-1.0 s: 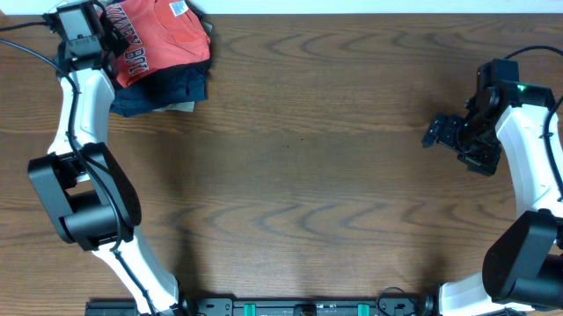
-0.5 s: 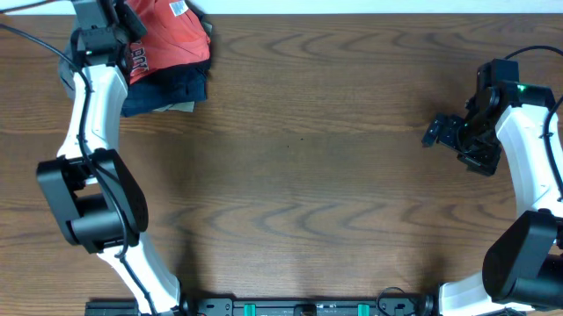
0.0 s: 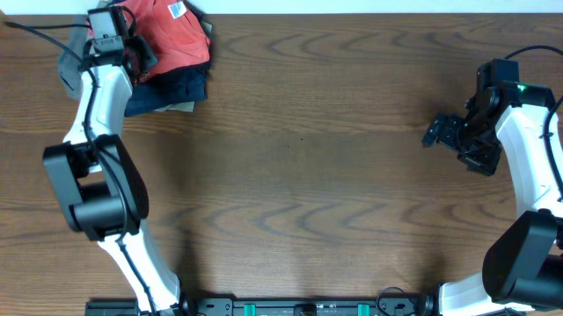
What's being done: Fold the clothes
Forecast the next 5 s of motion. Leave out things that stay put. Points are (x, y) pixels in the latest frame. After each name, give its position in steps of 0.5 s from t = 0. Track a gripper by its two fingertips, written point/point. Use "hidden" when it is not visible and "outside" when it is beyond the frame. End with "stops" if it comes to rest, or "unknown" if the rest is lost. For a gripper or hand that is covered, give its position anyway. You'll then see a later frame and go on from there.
robot's left gripper: (123, 62)/(145, 50) (89, 103)/(126, 69) (168, 183)/(210, 163) (190, 222)/(231, 204) (199, 189)/(241, 186) (179, 187)/(220, 189) (151, 172)/(197, 175) (152, 181)/(195, 178) stops

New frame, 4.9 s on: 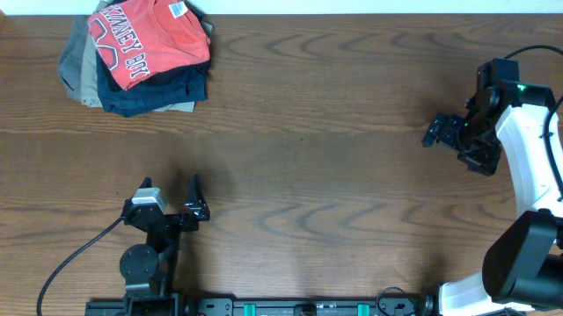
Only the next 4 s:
robot's right gripper: (426, 145)/(466, 167) (438, 131)/(483, 154) (470, 141)/(522, 165) (436, 157)/(486, 161) (411, 171)/(455, 169) (409, 175)/(454, 176) stops

